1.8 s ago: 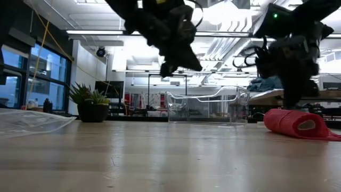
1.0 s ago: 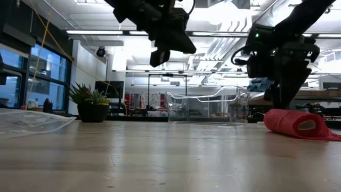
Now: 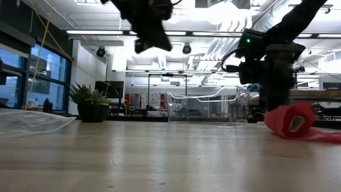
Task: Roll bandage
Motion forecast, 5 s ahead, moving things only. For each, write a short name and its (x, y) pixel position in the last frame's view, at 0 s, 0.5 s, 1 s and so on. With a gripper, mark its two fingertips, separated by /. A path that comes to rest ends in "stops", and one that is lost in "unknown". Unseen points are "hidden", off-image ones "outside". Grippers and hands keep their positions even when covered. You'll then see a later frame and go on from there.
red bandage roll: (292, 121) (253, 117) (195, 118) (190, 120) (185, 122) (183, 123) (183, 123) (189, 121) (195, 114) (197, 114) (196, 119)
robot's left gripper: (171, 50)/(171, 50) (130, 64)/(130, 64) (114, 69)/(114, 69) (114, 70)/(114, 70) (122, 78)/(122, 78) (136, 117)/(136, 117) (154, 130)/(154, 130) (168, 120)/(168, 120) (183, 103)/(183, 103) (181, 106)/(181, 106) (134, 94)/(134, 94)
robot's right gripper: (271, 114)/(271, 114) (237, 98)/(237, 98) (193, 96)/(193, 96) (175, 83)/(177, 91) (208, 86)/(212, 96) (222, 123)/(222, 124) (215, 134)/(215, 134) (197, 125)/(197, 125) (193, 114)/(193, 114) (203, 106)/(203, 106) (223, 115)/(223, 115)

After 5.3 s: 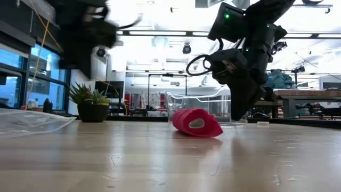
clear zip bag: (24, 122) (24, 122) (24, 122) (20, 122) (22, 115) (114, 71) (145, 73) (176, 74) (187, 76) (186, 78) (185, 81)
robot's left gripper: (94, 80)/(94, 79) (32, 93)/(48, 79) (38, 105)/(53, 103) (22, 115)/(39, 117) (34, 108)/(34, 108) (117, 41)/(117, 41) (155, 48)/(155, 48) (179, 38)/(179, 38) (182, 46)/(182, 46) (188, 44)/(188, 44) (177, 49)/(177, 49)
robot's right gripper: (234, 120)/(234, 120) (234, 121)/(234, 121) (233, 121)/(233, 121) (233, 121)/(233, 121) (232, 121)/(232, 121) (204, 30)/(204, 30) (218, 48)/(219, 50) (191, 27)/(195, 36) (189, 38)/(193, 46) (195, 52)/(200, 59) (205, 63)/(205, 64)

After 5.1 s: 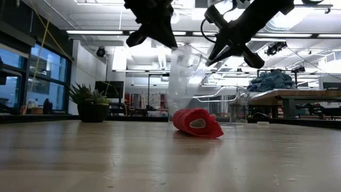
red bandage roll: (197, 123) (197, 123) (197, 123) (197, 123) (197, 123) (194, 123) (194, 106) (196, 62) (197, 18) hidden hidden
clear zip bag: (184, 81) (169, 80) (153, 78) (140, 78) (135, 82) (132, 81) (144, 73) (177, 54) (210, 35) (218, 17) (198, 4)
robot's left gripper: (175, 49)/(175, 49) (162, 40)/(162, 40) (155, 45)/(155, 45) (137, 47)/(137, 47) (136, 53)/(136, 53) (133, 53)/(133, 53) (133, 53)/(133, 53) (135, 52)/(135, 52) (197, 25)/(197, 25) (197, 3)/(197, 3) outside
robot's right gripper: (207, 65)/(207, 65) (205, 64)/(205, 64) (196, 52)/(199, 57) (198, 53)/(206, 65) (181, 101)/(193, 110) (177, 122)/(190, 125) (188, 131)/(193, 132) (212, 67)/(213, 67) outside outside outside

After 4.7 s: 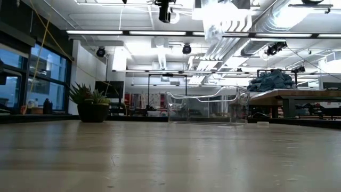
red bandage roll: hidden hidden hidden hidden hidden (182, 3) (184, 4) (185, 3) (203, 2) (209, 1) (205, 0)
clear zip bag: (214, 11) (188, 0) (178, 0) (176, 0) (176, 0) (179, 0) (181, 0) (183, 0) (202, 0) (209, 0) (204, 0)
robot's left gripper: outside outside outside outside outside outside outside outside outside (171, 3)/outside outside

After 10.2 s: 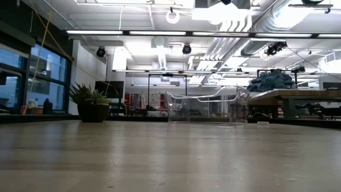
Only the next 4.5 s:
red bandage roll: hidden (159, 18) (184, 53) (199, 86) (191, 109) (191, 109) (195, 109) (208, 109) stops
clear zip bag: hidden (161, 12) (189, 43) (203, 75) (196, 99) (196, 99) (200, 99) (215, 98) stops
clear plastic bin: (208, 108) (208, 108) (208, 108) (208, 108) (208, 108) (208, 108) (212, 108) (227, 107) (229, 107) (230, 107)
robot's left gripper: outside outside (175, 15)/(175, 15) (191, 68)/(192, 68) (182, 75)/(186, 74) (172, 88)/(173, 88) (176, 96)/(176, 96) (178, 96)/(178, 96) (167, 68)/(167, 68) (163, 7)/(163, 7)
robot's right gripper: outside outside outside outside outside outside outside outside (263, 30)/(263, 30) (240, 66)/(240, 66)

